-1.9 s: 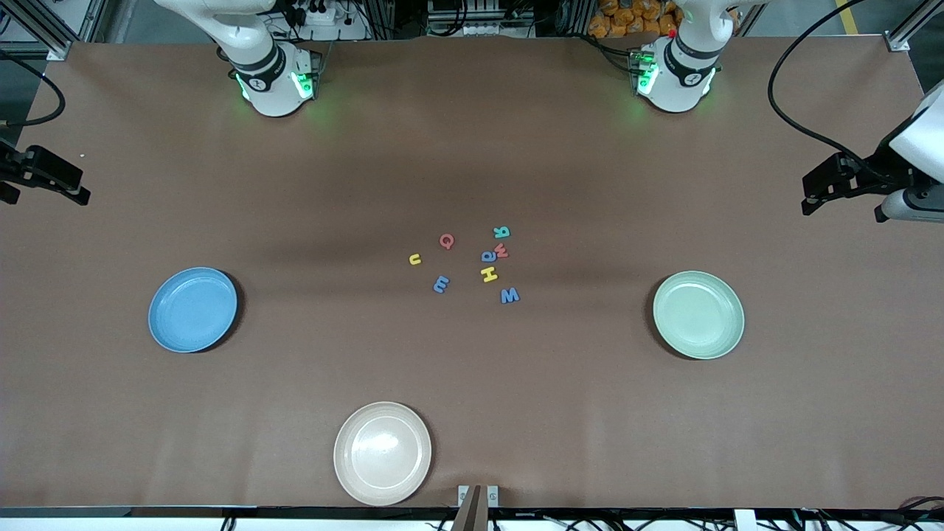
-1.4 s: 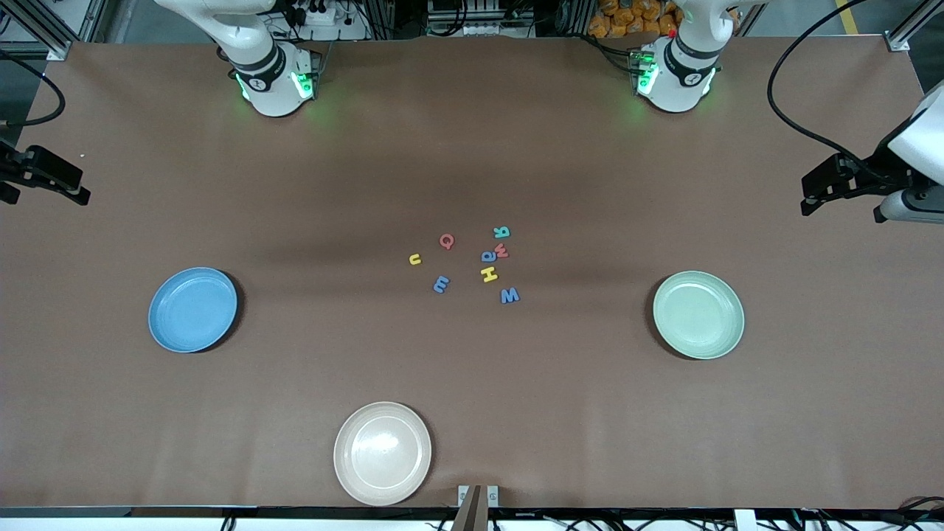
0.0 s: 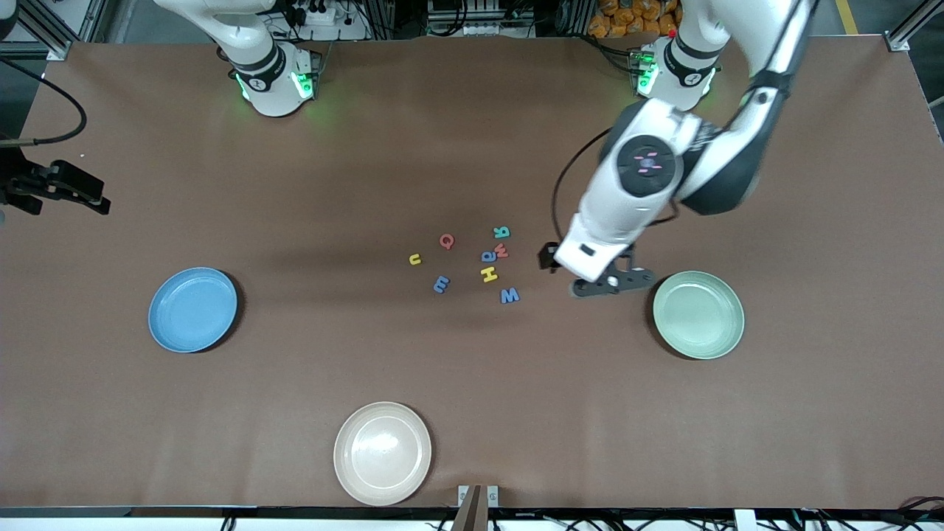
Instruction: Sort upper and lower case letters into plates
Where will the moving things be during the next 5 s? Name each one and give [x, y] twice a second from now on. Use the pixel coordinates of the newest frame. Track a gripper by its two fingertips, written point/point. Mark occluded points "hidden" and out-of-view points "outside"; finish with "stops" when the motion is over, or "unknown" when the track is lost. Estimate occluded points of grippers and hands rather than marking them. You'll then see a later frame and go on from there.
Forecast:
yellow letter H: [488, 274] [488, 274] hidden hidden hidden hidden hidden hidden [670, 313] hidden [704, 319]
robot's left gripper: [553, 269]/[600, 262] [505, 270]/[544, 256] [482, 279]/[517, 263] [480, 283]/[512, 270] [471, 283]/[501, 272] [473, 281]/[498, 272] [479, 281]/[492, 276] [508, 302]/[521, 296] [633, 312]/[650, 308] [708, 308]/[724, 307] [706, 313]/[721, 312]
robot's right gripper: [45, 210]/[107, 209] [71, 233]/[129, 233] [104, 273]/[155, 274] [188, 290]/[237, 284] [271, 303]/[317, 296] [291, 300]/[335, 292] [292, 298]/[336, 290] [312, 295]/[355, 291] [361, 282]/[403, 285] [395, 280]/[433, 290] [418, 276]/[452, 290]

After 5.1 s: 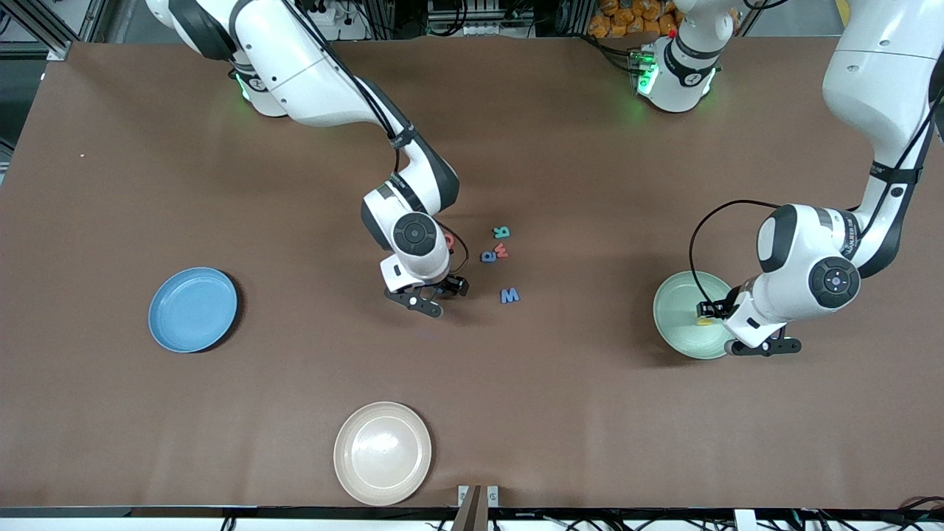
blue lowercase m: hidden hidden hidden hidden [420, 305] hidden hidden hidden [199, 323] stops
robot's left gripper: [704, 315]/[725, 313] [663, 319]/[703, 311] [590, 311]/[624, 289] [568, 319]/[583, 283] [540, 320]/[539, 281] [519, 321]/[512, 283] [508, 318]/[502, 282] [507, 316]/[502, 284] [506, 311]/[504, 293] [511, 316]/[512, 302] [578, 318]/[585, 304]
robot's right gripper: [420, 277]/[454, 290] [422, 277]/[456, 290] [428, 277]/[457, 288] [439, 283]/[449, 287] [416, 299]/[426, 303] [348, 314]/[360, 317] [254, 325]/[266, 326] [199, 319]/[211, 318] [180, 309]/[192, 307] [181, 308]/[211, 303] [241, 307]/[282, 299]

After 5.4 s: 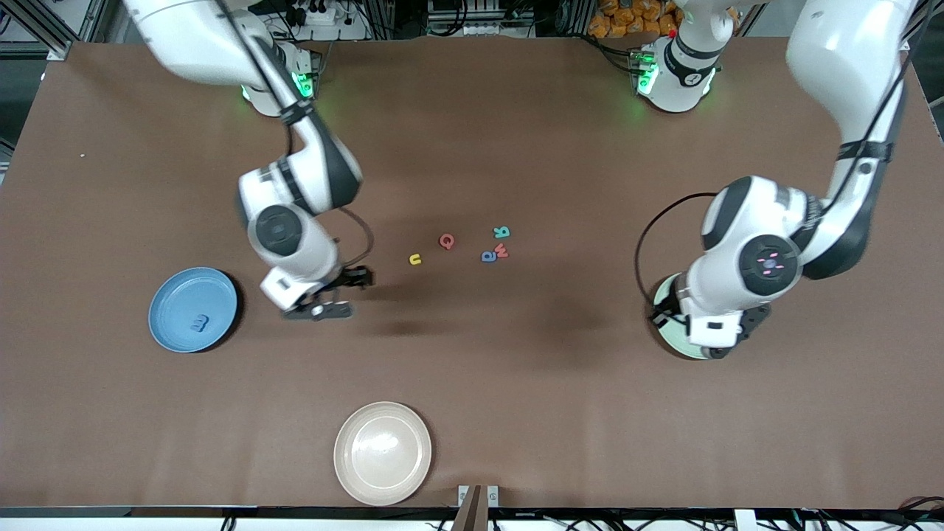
robot's left gripper: [660, 311]/[671, 300] [725, 308]/[740, 302] [718, 312]/[733, 307] [709, 316]/[748, 307] [710, 307]/[759, 308] [699, 305]/[748, 309] [689, 303]/[737, 310] [678, 302]/[726, 310] [656, 299]/[703, 303] [615, 290]/[661, 288] [558, 283]/[601, 275]
robot's right gripper: [321, 286]/[363, 284] [396, 255]/[435, 263] [427, 250]/[459, 271] [459, 244]/[484, 271] [470, 241]/[490, 270] [480, 243]/[495, 274] [482, 245]/[495, 273] [490, 254]/[496, 263] [478, 267]/[484, 276] [445, 285]/[452, 294] [367, 303]/[376, 311]

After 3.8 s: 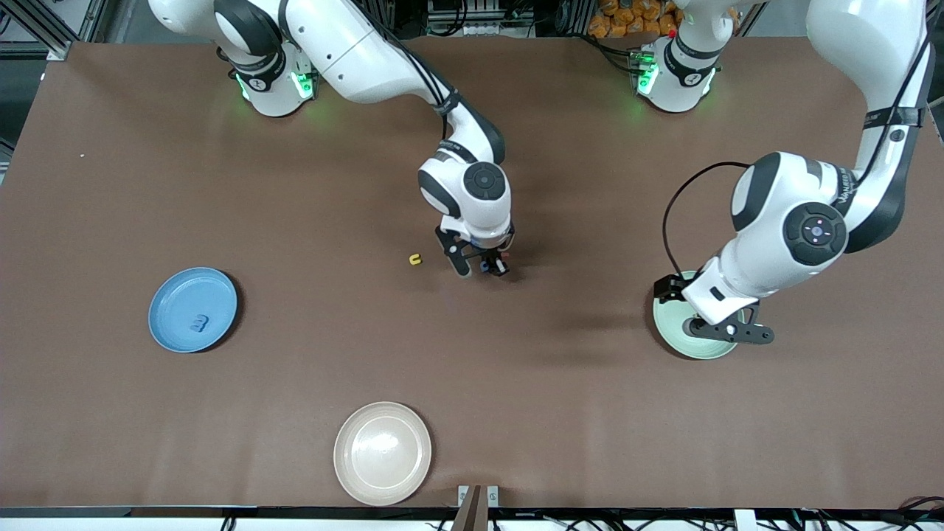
robot's left gripper: [663, 300]/[710, 305] [635, 295]/[682, 295] [580, 283]/[624, 277] [514, 272]/[554, 262] [491, 261]/[528, 249] [484, 251]/[520, 240] [485, 243]/[518, 232] [487, 239]/[514, 230] [493, 238]/[507, 234] [500, 256]/[515, 251] [566, 294]/[582, 288]
robot's right gripper: [486, 260]/[491, 269] [459, 280]/[465, 289] [399, 298]/[407, 306] [303, 309]/[313, 316] [205, 318]/[216, 322] [173, 311]/[192, 315] [179, 301]/[220, 307] [211, 297]/[253, 298] [218, 296]/[260, 297] [244, 291]/[286, 294] [330, 272]/[371, 268]

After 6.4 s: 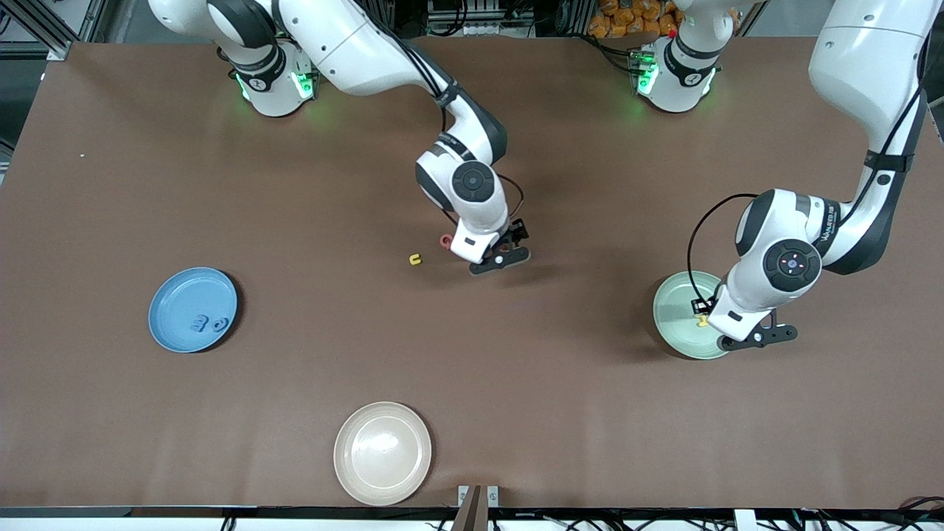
robot's left gripper: [708, 311]/[726, 307] [698, 313]/[740, 303] [720, 313]/[765, 300] [716, 312]/[763, 298] [680, 287]/[735, 281] [585, 258]/[636, 262] [496, 252]/[541, 255] [454, 247]/[495, 248] [435, 241]/[473, 241] [434, 245]/[469, 245] [433, 241]/[465, 241]
robot's right gripper: [478, 254]/[514, 243] [482, 255]/[517, 245] [492, 258]/[506, 253] [489, 268]/[500, 265] [424, 296]/[436, 293] [324, 322]/[336, 318] [238, 326]/[250, 322] [173, 323]/[185, 318] [164, 320]/[188, 310] [174, 321]/[214, 304] [180, 317]/[219, 300]

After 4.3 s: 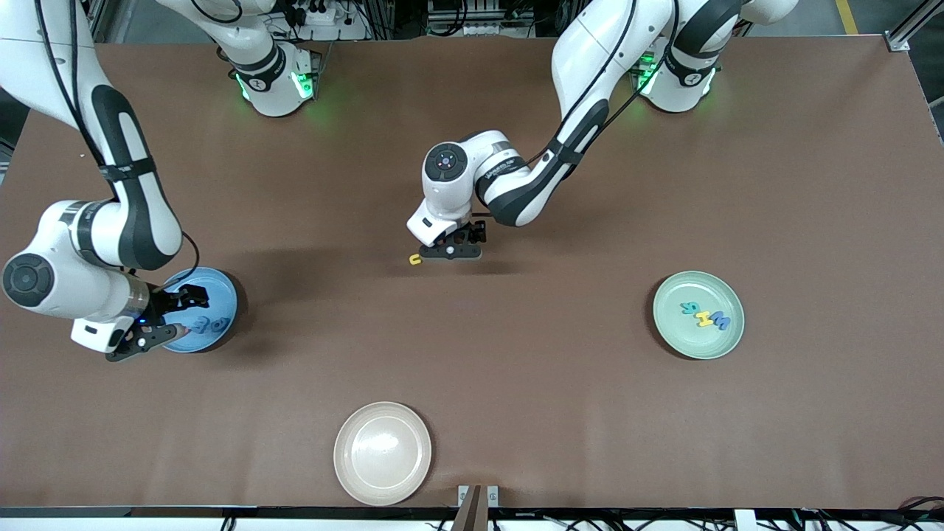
robot's left gripper: [434, 245]/[470, 244] [433, 243]/[467, 243] [433, 241]/[463, 241] [441, 246]/[455, 246] [462, 284]/[477, 282] [583, 330]/[599, 326] [676, 325]/[692, 320] [689, 321]/[709, 315] [707, 319]/[755, 308] [734, 282]/[789, 273] [758, 249]/[818, 242]
robot's right gripper: [165, 321]/[204, 304] [179, 318]/[218, 301] [185, 314]/[224, 299] [203, 313]/[242, 300] [249, 307]/[288, 295] [316, 293]/[354, 277] [358, 275]/[394, 262] [390, 263]/[425, 251] [394, 265]/[428, 253] [399, 266]/[425, 257] [408, 265]/[418, 262]

